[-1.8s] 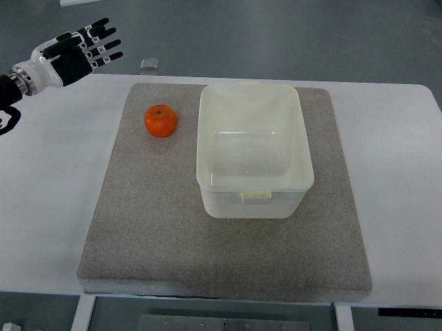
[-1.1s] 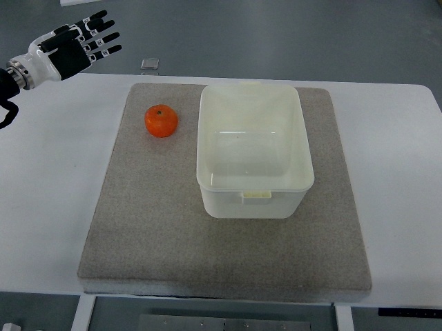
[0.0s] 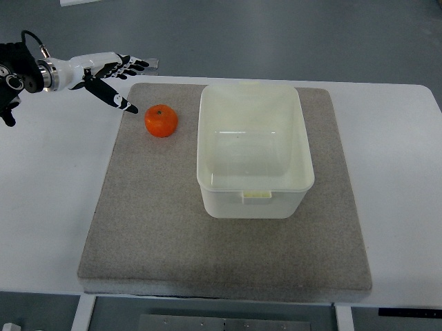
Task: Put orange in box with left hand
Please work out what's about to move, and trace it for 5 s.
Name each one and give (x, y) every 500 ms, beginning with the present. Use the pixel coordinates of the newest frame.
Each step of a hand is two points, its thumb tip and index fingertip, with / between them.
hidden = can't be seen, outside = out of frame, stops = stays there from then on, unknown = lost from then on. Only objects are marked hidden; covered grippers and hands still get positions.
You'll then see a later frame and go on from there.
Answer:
orange: (161, 121) (161, 121) (161, 121) (161, 121) (161, 121) (161, 121) (161, 121) (159, 120) (154, 116) (132, 102) (120, 85)
black and white robot hand: (137, 112)/(148, 65) (150, 129)/(170, 86) (157, 135)/(181, 93) (157, 139)/(181, 98) (157, 141)/(181, 102) (157, 140)/(180, 105) (157, 140)/(178, 109) (156, 139)/(175, 111) (151, 135)/(170, 107) (130, 122)/(150, 93) (117, 108)/(139, 76)

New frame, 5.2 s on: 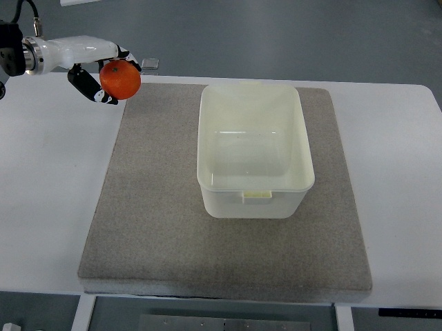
orange: (120, 79) (152, 63) (216, 92) (243, 119) (250, 126) (248, 136) (241, 160) (231, 170) stops
black and white robot hand: (117, 103)/(141, 70) (146, 90)/(178, 54) (205, 118)/(244, 85) (230, 140)/(268, 114) (238, 147)/(274, 122) (235, 151)/(275, 125) (232, 147)/(283, 105) (238, 115)/(279, 53) (222, 81)/(242, 10) (192, 62)/(190, 3) (169, 57)/(163, 11)

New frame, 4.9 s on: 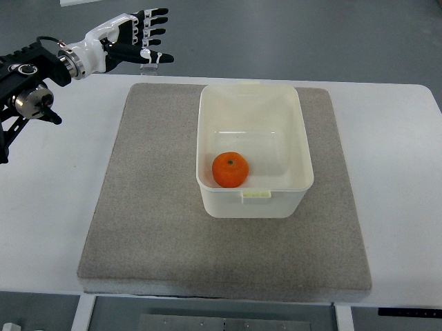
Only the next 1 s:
black and white robot hand: (173, 59)/(168, 10) (155, 49)/(150, 12) (136, 38)/(132, 13)

